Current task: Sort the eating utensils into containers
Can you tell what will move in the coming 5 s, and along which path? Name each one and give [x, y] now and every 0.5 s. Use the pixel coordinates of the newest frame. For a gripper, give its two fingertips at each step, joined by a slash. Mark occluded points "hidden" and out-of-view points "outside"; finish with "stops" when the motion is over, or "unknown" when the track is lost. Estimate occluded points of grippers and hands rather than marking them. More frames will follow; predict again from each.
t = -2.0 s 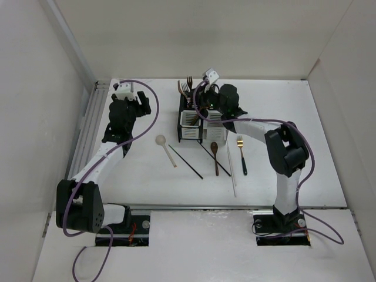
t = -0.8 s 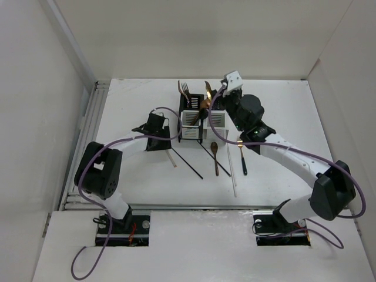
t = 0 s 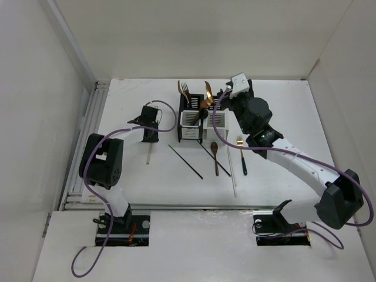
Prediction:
cream spoon: [151, 147] [150, 147] [150, 147] [150, 147] [152, 115] [187, 101] [193, 111] [195, 114] stops
robot's left gripper: [150, 140]/[154, 140] [149, 132]/[159, 133] [151, 134]/[159, 135] [151, 135]/[159, 136] [153, 92]/[162, 94] [192, 80]/[199, 85] [195, 101]/[201, 106] [188, 96]/[197, 104] [156, 86]/[168, 90] [146, 98]/[161, 100] [145, 98]/[160, 100]
robot's right gripper: [221, 88]/[237, 81] [224, 87]/[240, 80] [228, 84]/[245, 77] [231, 83]/[248, 76] [234, 81]/[251, 75] [252, 82]/[272, 77] [261, 87]/[282, 81] [234, 127]/[241, 123] [217, 159]/[219, 158] [212, 159]/[214, 158] [212, 158]/[212, 158]

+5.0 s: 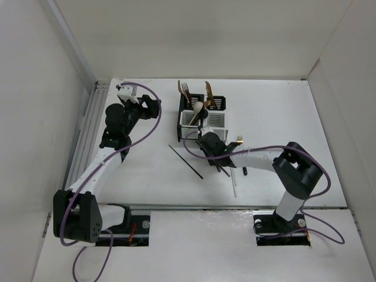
brown wooden spoon: [211, 156] [206, 156] [188, 118] [183, 102] [184, 108] [189, 113] hidden [188, 113] [188, 113] hidden [188, 113]
black chopstick: [186, 162] [186, 162] [186, 162] [186, 162] [186, 162] [186, 162] [186, 162] [186, 162] [184, 158] [174, 130] [198, 92]
robot's left gripper: [145, 98]/[160, 100] [144, 99]/[159, 100] [139, 101]/[155, 101] [135, 104]/[151, 103] [133, 105]/[149, 103] [132, 105]/[149, 103] [130, 111]/[147, 109] [129, 114]/[146, 111] [128, 115]/[145, 112] [127, 116]/[144, 113] [121, 117]/[139, 114]
robot's right gripper: [212, 158]/[212, 158] [206, 158]/[206, 158] [187, 105]/[187, 105] [181, 104]/[181, 104] [183, 112]/[183, 111] [179, 116]/[186, 109] [178, 124]/[185, 113] [190, 171]/[194, 163] [188, 166]/[188, 166] [185, 160]/[185, 160] [208, 90]/[208, 90]

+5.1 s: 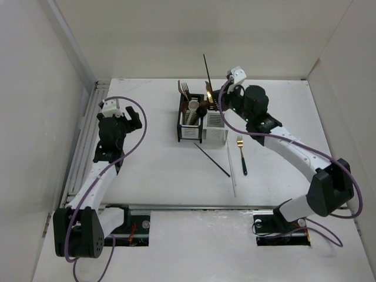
black chopstick: [209, 82] [215, 91] [216, 101] [223, 111] stops
gold fork with dark green handle: [242, 155] [242, 155] [242, 155] [242, 155] [242, 155] [242, 155] [246, 144] [237, 102] [186, 81] [180, 79] [179, 81]
robot's left gripper: [119, 116]/[137, 113] [120, 113]/[138, 110] [121, 111]/[139, 108] [122, 111]/[139, 108] [124, 111]/[141, 108] [125, 115]/[142, 111] [127, 114]/[143, 112] [165, 96]/[176, 111] [185, 97]/[190, 114] [186, 93]/[190, 102] [187, 94]/[189, 98]
robot's right gripper: [212, 92]/[212, 92] [215, 99]/[215, 99] [214, 111]/[216, 111] [221, 109]/[229, 105] [242, 139]/[252, 139] [239, 161]/[246, 161] [245, 159]/[245, 159] [242, 88]/[242, 88] [185, 89]/[185, 89] [180, 88]/[180, 88] [180, 90]/[180, 90]

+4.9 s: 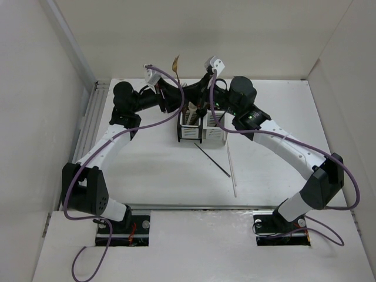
gold fork with dark green handle: [179, 80] [180, 82] [181, 83] [180, 84] [180, 85] [184, 88] [186, 90] [186, 90] [184, 82] [185, 79] [188, 85]
robot's left gripper: [187, 92]/[189, 99] [187, 93]/[188, 95] [185, 90]/[186, 92] [182, 90]/[184, 92] [184, 94]/[185, 96] [183, 96]/[187, 102] [184, 96]/[189, 103] [187, 95]/[188, 97] [184, 84]/[186, 85] [188, 81]/[189, 82] [192, 85]/[193, 87]
robot's right gripper: [180, 90]/[180, 90] [178, 91]/[183, 86] [181, 84]/[191, 75] [177, 85]/[185, 78] [175, 84]/[182, 78] [178, 84]/[178, 84] [181, 89]/[181, 89] [179, 89]/[179, 89] [177, 84]/[188, 74] [201, 89]/[215, 81] [216, 85]/[231, 78]

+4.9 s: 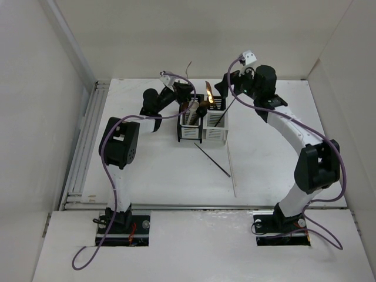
brown wooden spoon: [188, 113] [192, 114] [196, 117] stops
black chopstick: [212, 160] [212, 160] [212, 160] [212, 160] [212, 160] [212, 160] [205, 165] [196, 159] [200, 127] [218, 97] [219, 104]
gold fork with dark green handle: [188, 83] [191, 96] [190, 99] stops
robot's left gripper: [192, 85]/[193, 86] [189, 88]/[196, 94] [183, 86]/[193, 93] [171, 76]/[182, 84] [145, 92]/[160, 95] [140, 99]/[158, 102] [139, 101]/[157, 105] [135, 101]/[154, 104] [133, 101]/[153, 103] [137, 106]/[156, 109] [136, 106]/[155, 108]
robot's right gripper: [215, 85]/[231, 77] [219, 83]/[235, 76] [219, 84]/[236, 76] [223, 125]/[232, 119] [208, 166]/[214, 159] [212, 169]/[217, 163] [209, 164]/[209, 164] [202, 165]/[202, 165] [209, 106]/[209, 106] [217, 102]/[217, 102] [216, 112]/[216, 112]

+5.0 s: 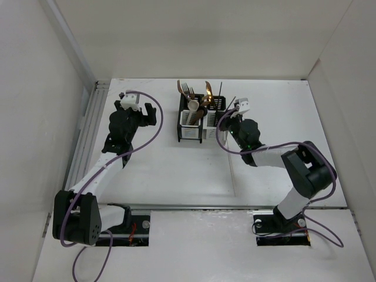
black chopstick: [219, 104] [225, 112] stops
white chopstick: [231, 163] [231, 163] [231, 163] [231, 163] [231, 162] [231, 161] [231, 161] [231, 161] [231, 161] [236, 149] [250, 119]
robot's right gripper: [216, 112]/[216, 112] [216, 109]/[225, 106] [233, 151]/[238, 150] [232, 167]/[235, 167] [231, 167]/[234, 166] [231, 168]/[233, 167] [231, 163]/[234, 162] [232, 165]/[234, 165] [230, 162]/[233, 162] [235, 165]/[235, 165] [252, 127]/[252, 127]

